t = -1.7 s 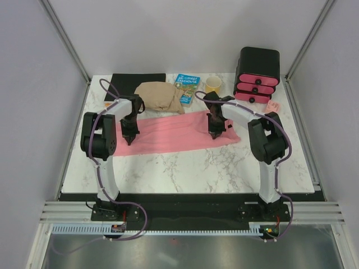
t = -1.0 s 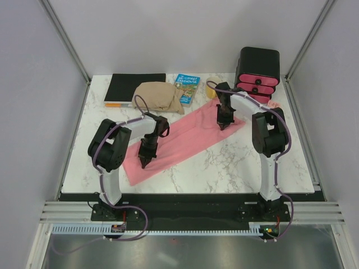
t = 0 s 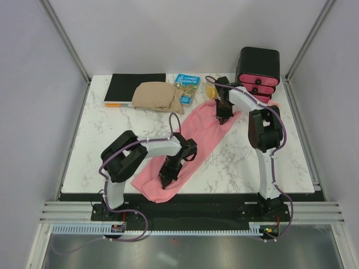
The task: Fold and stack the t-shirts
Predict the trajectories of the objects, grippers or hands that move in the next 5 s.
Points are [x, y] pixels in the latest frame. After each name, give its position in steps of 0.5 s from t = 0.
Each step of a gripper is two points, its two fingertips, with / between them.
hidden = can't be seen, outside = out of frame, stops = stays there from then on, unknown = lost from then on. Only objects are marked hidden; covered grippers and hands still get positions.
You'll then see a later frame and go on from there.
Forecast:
pink t-shirt: [186, 151] [189, 151] [193, 151] [198, 152] [203, 152] stops
robot's left gripper: [165, 188]/[165, 188] [173, 191]/[173, 191] [178, 193]/[178, 193] [190, 197]/[190, 197] [201, 197]/[201, 197] [195, 166]/[197, 167] [194, 131]/[197, 132] [199, 129]/[201, 129] [200, 130]/[200, 130] [196, 124]/[196, 124] [196, 122]/[196, 122]
robot's right gripper: [222, 124]/[222, 124] [222, 122]/[222, 122] [224, 121]/[224, 121] [226, 119]/[226, 119] [225, 118]/[226, 118] [228, 122]/[231, 123] [232, 114]/[238, 115] [230, 123]/[235, 124] [228, 119]/[230, 119] [227, 113]/[228, 113] [227, 113]/[228, 113]

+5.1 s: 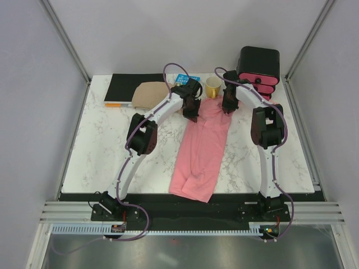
robot's left gripper: [196, 121]/[196, 121] [190, 124]/[191, 124] [176, 127]/[179, 127] [167, 159]/[173, 158] [163, 176]/[170, 174] [162, 184]/[169, 181] [164, 185]/[171, 183] [168, 186]/[174, 183] [170, 188]/[173, 187] [172, 189]/[172, 189] [176, 178]/[176, 178]
robot's right gripper: [226, 112]/[229, 113] [230, 106]/[235, 107] [227, 111]/[234, 112] [218, 155]/[226, 158] [212, 177]/[221, 180] [209, 189]/[219, 192] [203, 189]/[211, 192] [202, 188]/[210, 191] [201, 189]/[207, 191] [208, 191]/[208, 191] [209, 188]/[209, 188]

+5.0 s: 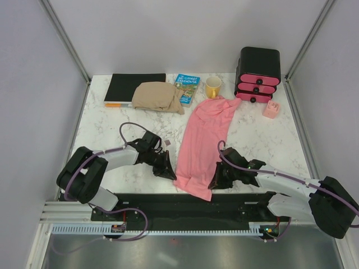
pink t-shirt: [204, 145] [205, 137] [207, 131] [208, 129] [208, 128] [208, 128] [208, 128] [208, 128] [208, 128] [208, 128] [201, 136]
robot's left gripper: [176, 178]/[176, 178] [182, 161]/[182, 161] [187, 145]/[187, 145] [192, 129]/[192, 129] [193, 127]/[193, 127] [195, 125]/[195, 125] [195, 119]/[198, 118] [188, 128]/[192, 127] [186, 140]/[190, 139] [190, 148]/[190, 148] [185, 160]/[185, 160]
robot's right gripper: [209, 188]/[209, 188] [202, 171]/[202, 171] [211, 154]/[211, 154] [217, 143]/[217, 143] [218, 139]/[218, 139] [218, 136]/[220, 136] [219, 130]/[224, 133] [216, 132]/[222, 134] [210, 150]/[217, 151] [213, 157]/[218, 157] [211, 163]/[211, 163]

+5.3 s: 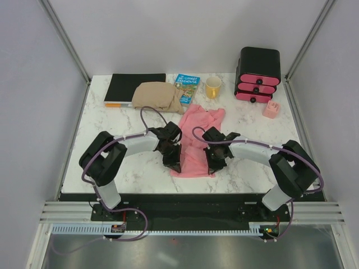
pink t-shirt: [197, 141] [192, 153] stops
robot's left gripper: [180, 171]/[180, 171] [173, 184]/[176, 184] [170, 173]/[176, 173] [166, 176]/[172, 177] [165, 177]/[171, 177] [165, 178]/[170, 178] [166, 179]/[169, 179] [166, 179]/[168, 179] [166, 178]/[169, 178] [168, 174]/[171, 174] [176, 157]/[179, 157]
robot's right gripper: [209, 173]/[210, 173] [207, 180]/[215, 179] [201, 175]/[211, 173] [197, 180]/[207, 180] [194, 181]/[204, 181] [197, 183]/[201, 183] [199, 178]/[199, 178] [202, 167]/[202, 167] [207, 153]/[207, 153] [211, 151]/[212, 152] [210, 150]/[212, 149]

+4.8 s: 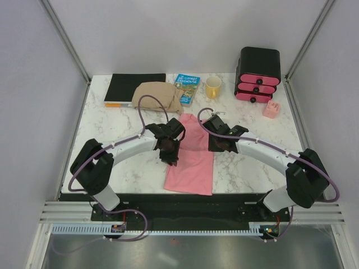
robot's left gripper: [173, 164]/[176, 164] [179, 156]/[179, 156] [174, 153]/[174, 153] [165, 150]/[169, 150] [157, 168]/[165, 167] [157, 177]/[165, 175] [158, 180]/[166, 178] [163, 184]/[166, 183] stops
robot's right gripper: [211, 148]/[213, 148] [210, 159]/[212, 159] [208, 157]/[209, 157] [207, 156]/[214, 155] [210, 178]/[219, 179] [204, 183]/[212, 184] [196, 183]/[204, 185] [200, 187]/[201, 187] [196, 186]/[204, 187] [199, 188]/[206, 189] [196, 189]/[202, 190]

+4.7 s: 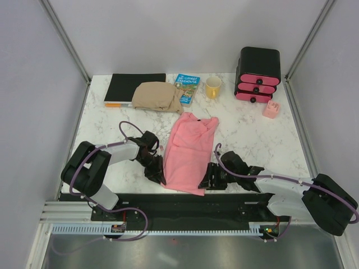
pink t-shirt: [188, 153] [190, 153] [192, 153] [193, 146] [194, 137] [195, 134] [195, 133] [195, 132] [196, 131] stops
robot's left gripper: [164, 184]/[165, 183] [164, 184]/[165, 183] [166, 181]/[166, 181] [170, 163]/[170, 163] [173, 144]/[173, 144] [182, 124]/[182, 124] [184, 118]/[184, 118] [184, 117]/[187, 117] [183, 110]/[187, 109] [179, 107]/[183, 106] [175, 105]/[176, 105]
robot's right gripper: [199, 188]/[206, 190] [198, 191]/[198, 191] [205, 191]/[205, 191] [200, 177]/[200, 177] [204, 153]/[204, 153] [212, 136]/[212, 136] [212, 128]/[212, 128] [212, 128]/[215, 128] [214, 120]/[219, 122] [215, 107]/[219, 109] [214, 104]/[217, 106]

